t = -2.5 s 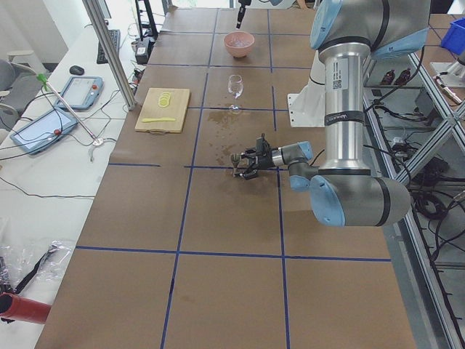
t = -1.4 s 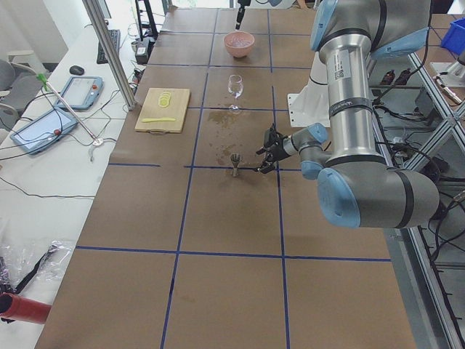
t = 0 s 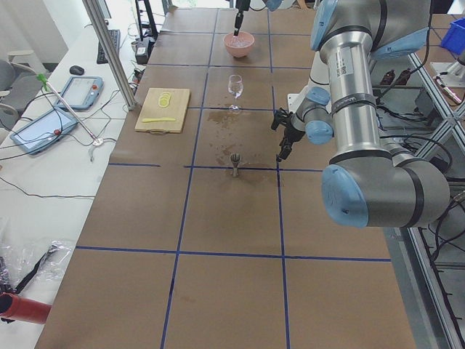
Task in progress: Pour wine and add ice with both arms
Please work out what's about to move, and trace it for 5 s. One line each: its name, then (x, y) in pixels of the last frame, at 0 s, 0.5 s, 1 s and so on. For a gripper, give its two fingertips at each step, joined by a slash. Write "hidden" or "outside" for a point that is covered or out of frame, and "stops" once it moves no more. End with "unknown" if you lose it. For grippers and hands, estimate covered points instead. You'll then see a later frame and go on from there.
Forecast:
robot's left gripper: (278, 161)/(281, 147) (272, 159)/(277, 146) (260, 158)/(267, 145) (247, 150)/(256, 137) (232, 148)/(244, 136) (219, 155)/(233, 144) (210, 164)/(225, 153) (205, 171)/(221, 161) (203, 175)/(219, 166) (200, 182)/(217, 173) (196, 194)/(214, 182)
robot's right gripper: (235, 36)/(236, 36) (233, 41)/(233, 41) (234, 47)/(234, 46) (237, 51)/(237, 51) (237, 59)/(237, 58) (235, 67)/(235, 67) (234, 72)/(235, 72) (234, 73)/(234, 73) (233, 73)/(234, 71) (233, 67)/(234, 65) (225, 52)/(229, 50)

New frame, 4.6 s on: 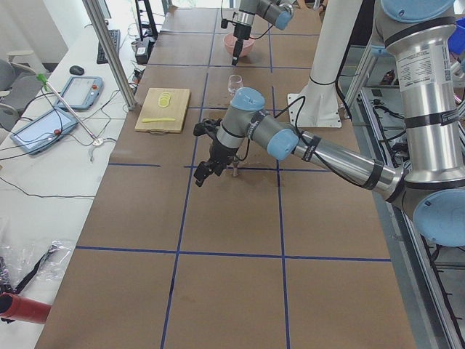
robot's left gripper: (199, 186)/(216, 176) (196, 197)/(214, 185) (187, 207)/(203, 189) (180, 213)/(193, 191) (186, 230)/(196, 206) (191, 239)/(200, 214) (197, 246)/(205, 221) (209, 257)/(215, 231) (207, 257)/(212, 230) (204, 254)/(208, 227) (203, 252)/(207, 226)
robot's right gripper: (233, 65)/(234, 62) (222, 48)/(226, 46) (214, 37)/(217, 33) (211, 30)/(212, 24) (209, 22)/(208, 15) (212, 11)/(210, 5) (216, 6)/(214, 1) (222, 9)/(220, 3) (226, 7)/(224, 2) stops

